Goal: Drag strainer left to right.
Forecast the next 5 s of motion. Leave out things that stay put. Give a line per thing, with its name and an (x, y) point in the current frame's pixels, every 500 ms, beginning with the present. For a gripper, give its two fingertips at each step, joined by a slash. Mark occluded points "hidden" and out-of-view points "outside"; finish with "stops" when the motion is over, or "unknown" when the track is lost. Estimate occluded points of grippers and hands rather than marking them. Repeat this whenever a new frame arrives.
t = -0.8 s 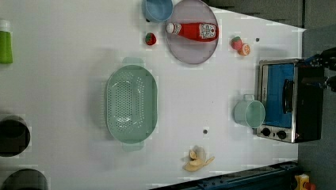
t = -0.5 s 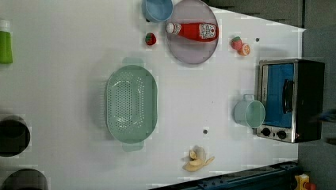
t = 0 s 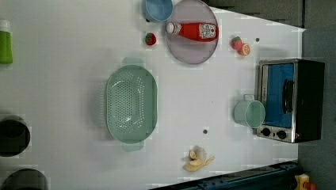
green oval strainer: (132, 104) (132, 104) (132, 104) (132, 104) (138, 106) (146, 106) (155, 103) (180, 103) (200, 100) (218, 96) (227, 97)
black two-finger gripper: outside outside (152, 94)/(161, 124) (140, 93)/(147, 121) (136, 94)/(141, 120) (149, 98)/(153, 122) (163, 94)/(165, 119) (182, 92)/(183, 115) (202, 89)/(202, 111) (222, 86)/(221, 107) (227, 88)/(228, 109)

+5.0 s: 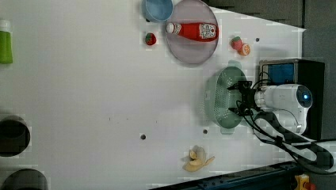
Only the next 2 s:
black two-finger gripper: (227, 88)/(228, 109) (232, 89)/(237, 109) (257, 95)/(264, 117) (282, 101)/(291, 125) (307, 107)/(318, 132)

